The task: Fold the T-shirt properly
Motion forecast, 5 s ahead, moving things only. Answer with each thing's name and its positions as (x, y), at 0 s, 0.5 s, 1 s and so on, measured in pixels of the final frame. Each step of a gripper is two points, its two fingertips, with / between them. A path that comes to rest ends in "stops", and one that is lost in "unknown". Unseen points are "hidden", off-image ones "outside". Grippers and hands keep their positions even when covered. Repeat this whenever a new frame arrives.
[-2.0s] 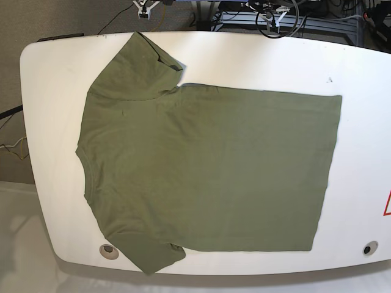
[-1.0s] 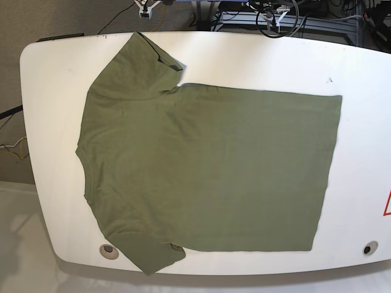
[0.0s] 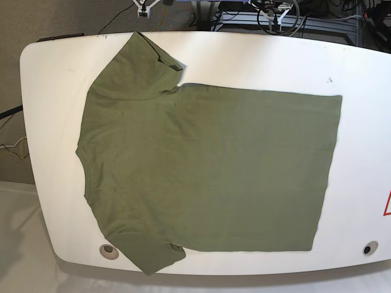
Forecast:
robot's left gripper: (269, 8)/(269, 8) (268, 8)/(268, 8) (268, 7)/(268, 7) (279, 4)/(279, 4) (284, 4)/(283, 4) outside outside (295, 4)/(294, 4) (302, 6)/(302, 6) (311, 30)/(310, 30) (323, 51)/(322, 51)
robot's right gripper: outside outside outside outside outside outside outside outside outside (94, 40)/(93, 40) (79, 75)/(77, 75)

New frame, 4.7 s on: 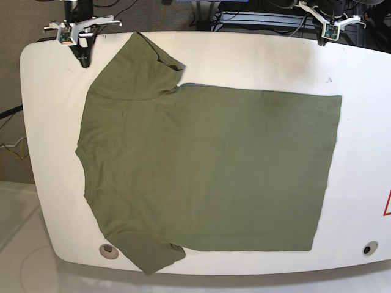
robot's left gripper: (320, 44)/(320, 44) (333, 61)/(330, 61) (351, 75)/(341, 76) (368, 83)/(356, 85) (371, 87)/(356, 90) (382, 88)/(362, 93) (376, 89)/(365, 93) (376, 90)/(361, 94) (376, 95)/(359, 101) (362, 89)/(351, 93) (361, 77)/(350, 84)
robot's right gripper: (87, 65)/(86, 65) (94, 77)/(89, 77) (106, 86)/(101, 86) (101, 100)/(97, 101) (110, 95)/(99, 94) (104, 87)/(96, 85) (108, 87)/(101, 84) (109, 82)/(102, 80) (118, 82)/(111, 80) (128, 81)/(124, 80) (129, 79)/(124, 78)

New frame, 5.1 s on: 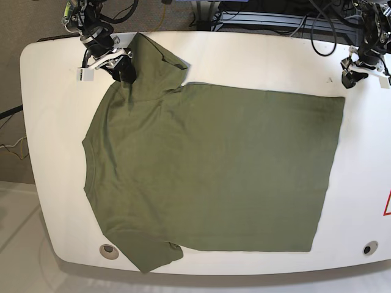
robot's left gripper: (361, 78)/(350, 85) (357, 86)/(346, 92) (345, 85)/(336, 89) (338, 88)/(328, 92) (336, 93)/(327, 97) (336, 96)/(327, 99) (336, 97)/(328, 101) (331, 98)/(331, 98) (335, 97)/(335, 97) (336, 101)/(327, 104) (338, 99)/(325, 103)
robot's right gripper: (130, 79)/(124, 78) (137, 78)/(128, 77) (132, 77)/(131, 76) stops

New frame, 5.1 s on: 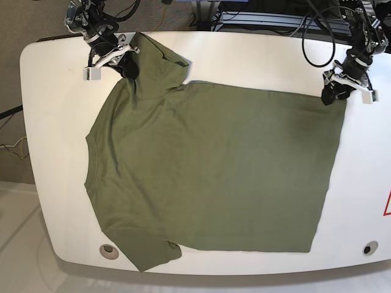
robot's left gripper: (341, 100)/(328, 104) (350, 100)/(340, 105) (353, 103)/(344, 109) (347, 99)/(337, 105) (340, 99)/(331, 104) (339, 99)/(331, 104) (330, 100)/(330, 100) (329, 102)/(329, 102) (334, 102)/(334, 102) (337, 101)/(328, 106) (338, 101)/(331, 105)

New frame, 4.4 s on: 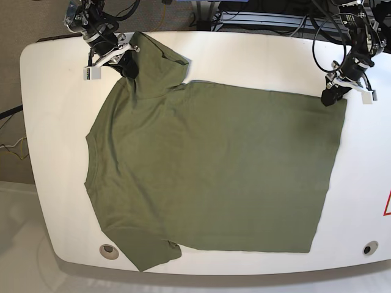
olive green T-shirt: (205, 163) (205, 163) (205, 163) (205, 163) (205, 163) (205, 163) (205, 163) (204, 163) (203, 159) (202, 151) (200, 141)
robot's left gripper: (335, 100)/(329, 104) (338, 101)/(330, 105) (347, 105)/(337, 111) (345, 104)/(336, 110) (349, 99)/(341, 105) (349, 99)/(341, 106) (346, 101)/(338, 108) (333, 107)/(333, 107) (333, 105)/(333, 105) (335, 94)/(335, 94) (336, 84)/(335, 84)
robot's right gripper: (134, 76)/(133, 76) (135, 77)/(134, 76) (134, 77)/(134, 77) (134, 76)/(133, 76) (134, 76)/(133, 76) (134, 77)/(133, 77) (133, 77)/(133, 77) (133, 77)/(132, 77) (131, 76)/(131, 76) (116, 69)/(115, 69) (114, 58)/(113, 58)

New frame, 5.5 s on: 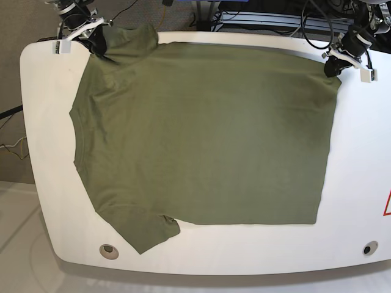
olive green T-shirt: (197, 134) (197, 142) (196, 153) (196, 157) (197, 160) (197, 163) stops
robot's left gripper: (332, 77)/(332, 77) (337, 93)/(336, 93) (339, 110)/(339, 110) (336, 123)/(336, 123) (337, 133)/(336, 133) (336, 135)/(335, 136) (333, 146)/(331, 147) (341, 145)/(328, 151) (360, 147)/(347, 152) (348, 131)/(331, 134) (342, 131)/(325, 134)
robot's right gripper: (102, 54)/(101, 54) (100, 74)/(100, 74) (95, 94)/(93, 94) (98, 110)/(98, 110) (108, 131)/(107, 131) (107, 139)/(106, 138) (112, 148)/(108, 148) (106, 145)/(90, 146) (90, 125)/(70, 129) (77, 119)/(57, 121) (79, 106)/(64, 104)

